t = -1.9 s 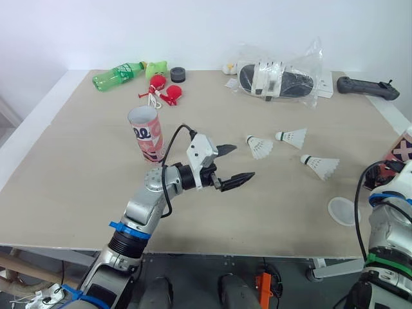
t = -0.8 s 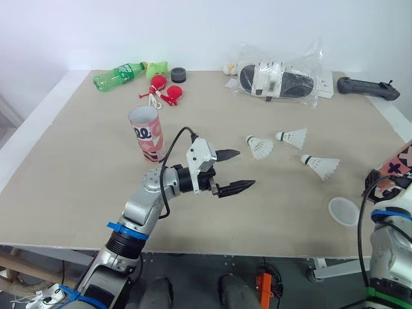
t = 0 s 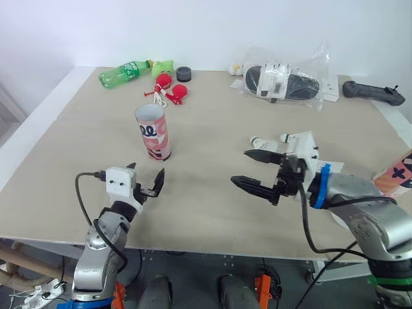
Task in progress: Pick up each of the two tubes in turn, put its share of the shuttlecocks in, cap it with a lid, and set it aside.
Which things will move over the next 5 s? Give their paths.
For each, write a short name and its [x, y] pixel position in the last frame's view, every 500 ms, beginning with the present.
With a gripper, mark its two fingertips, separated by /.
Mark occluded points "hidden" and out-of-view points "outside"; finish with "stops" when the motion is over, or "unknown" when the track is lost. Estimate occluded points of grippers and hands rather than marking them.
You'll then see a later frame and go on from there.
pink tube with circle pattern: [153, 133] [152, 132] [151, 132] [150, 130] [156, 138] [174, 156] [183, 169] [186, 173] stops
white shuttlecock: [263, 146] [262, 146] [261, 146] [261, 146] [261, 146] [261, 146] [261, 146] [261, 146] [261, 134] [260, 114] [228, 146]
left gripper: [136, 163]/[164, 168] [141, 157]/[166, 161] [145, 150]/[168, 154] [147, 144]/[169, 147] [153, 148]/[173, 156] [164, 163]/[176, 183] [167, 175]/[174, 198] [169, 179]/[176, 202] stops
right gripper: [230, 178]/[243, 153] [217, 176]/[230, 148] [208, 173]/[221, 145] [205, 172]/[219, 145] [219, 169]/[232, 143] [250, 168]/[263, 147] [252, 166]/[273, 149] [242, 156]/[265, 146] [243, 141]/[259, 136] [249, 123]/[256, 121] [224, 157]/[228, 154]

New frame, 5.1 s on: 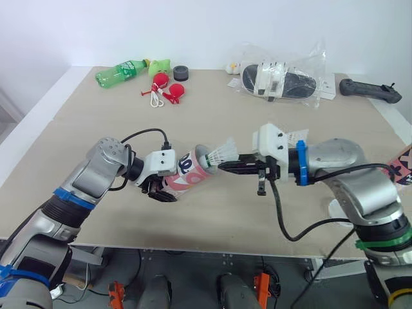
white shuttlecock: hidden hidden hidden [321, 161] [317, 147] [313, 134] [278, 140] [228, 160] hidden hidden hidden
right gripper: [218, 167]/[221, 164] [208, 178]/[214, 147] [263, 175]/[281, 154] [304, 167]/[329, 158] [301, 155]/[318, 149] [299, 143]/[308, 139] [268, 150]/[271, 147] [220, 177]/[222, 160] [238, 168]/[248, 139] [279, 139]/[301, 128] [288, 139]/[303, 135]

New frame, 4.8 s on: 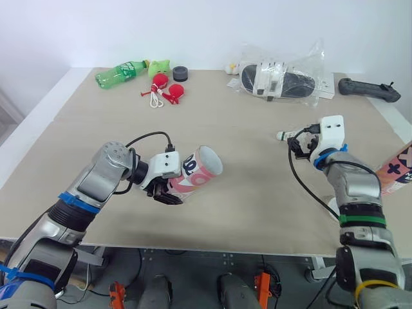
pink tube with circle pattern: [193, 173] [193, 173] [193, 173] [193, 173] [194, 173] [194, 173] [194, 173] [196, 173] [211, 164] [222, 158] [216, 168]
white shuttlecock: [294, 138] [299, 136] [264, 109] [220, 154] [207, 165] [205, 167] hidden [205, 166] [218, 153] [224, 143] [217, 154]
left gripper: [176, 179]/[183, 203] [176, 179]/[183, 203] [176, 179]/[183, 203] [177, 179]/[184, 203] [178, 180]/[185, 204] [178, 180]/[185, 204] [178, 180]/[185, 204] [180, 180]/[187, 204] [200, 173]/[211, 196] [219, 168]/[234, 187] [213, 175]/[230, 193]
right gripper: [288, 138]/[306, 133] [288, 139]/[297, 136] [256, 119]/[260, 117] [219, 167]/[221, 164] [215, 184]/[213, 146] [206, 162]/[205, 159] [194, 175]/[192, 173] [215, 161]/[214, 152] [277, 166]/[273, 141] [326, 191]/[320, 162] [339, 204]/[333, 177]

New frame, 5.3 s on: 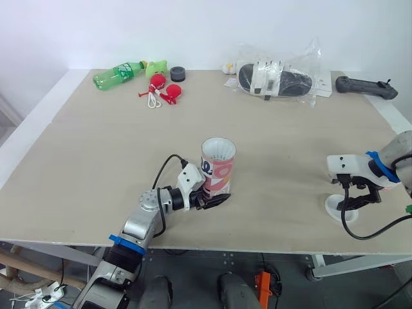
pink tube with cross pattern: [395, 164] [390, 158] [388, 156] [391, 159] [391, 159] hidden hidden hidden hidden hidden [389, 158]
round white plastic lid: [342, 209] [322, 191] [285, 158] [239, 131] [225, 142] [226, 143] [227, 145] [227, 148] [226, 151] stops
right gripper: [337, 208]/[332, 183] [318, 184]/[316, 172] [282, 146]/[282, 143] [233, 119]/[234, 115] [219, 130]/[219, 126] [221, 132]/[220, 128] [222, 134]/[221, 130] [221, 138]/[220, 135] [224, 151]/[214, 129] [222, 153]/[217, 142] [221, 155]/[219, 151]

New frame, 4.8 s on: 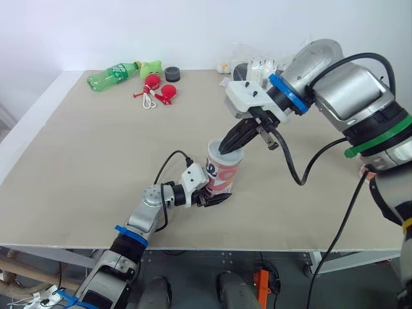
pink tube with circle pattern: [223, 170] [223, 170] [223, 170] [222, 171] [221, 172] [217, 172] [214, 172] [212, 171] [209, 170] [229, 164] [283, 153]
round white plastic lid: [226, 151] [225, 152] [225, 152] [225, 153] [223, 154] [220, 154] [216, 154] [214, 153] [211, 151] [232, 145] [292, 135]
left gripper: [216, 175]/[232, 193] [216, 175]/[232, 193] [216, 175]/[232, 194] [215, 177]/[231, 195] [213, 178]/[228, 197] [206, 179]/[219, 200] [199, 181]/[210, 203] [181, 184]/[192, 207] [175, 185]/[186, 208] [181, 180]/[193, 203] [200, 165]/[213, 189]
right gripper: [221, 154]/[219, 151] [221, 156]/[218, 153] [221, 156]/[219, 153] [221, 159]/[218, 155] [220, 164]/[219, 159] [221, 180]/[225, 167] [222, 196]/[231, 175] [211, 200]/[223, 179] [199, 197]/[213, 177] [212, 188]/[229, 172] [260, 171]/[281, 163]

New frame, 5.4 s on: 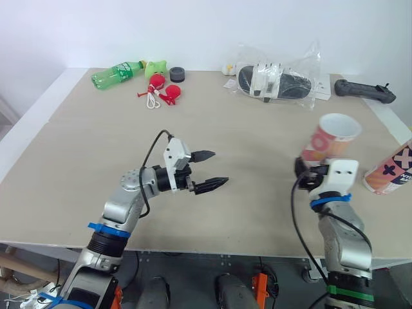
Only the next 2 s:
pink tube with circle pattern: [327, 144] [346, 149] [352, 151] [354, 151] [357, 153]
round white plastic lid: [340, 126] [363, 131] [372, 132] [373, 133] [377, 135]
left gripper: [216, 153]/[229, 178] [217, 155]/[231, 180] [204, 159]/[218, 183] [169, 165]/[184, 186] [146, 167]/[162, 188]
right gripper: [299, 158]/[323, 156] [313, 160]/[337, 161] [312, 171]/[341, 170] [290, 188]/[317, 178] [270, 196]/[286, 179]

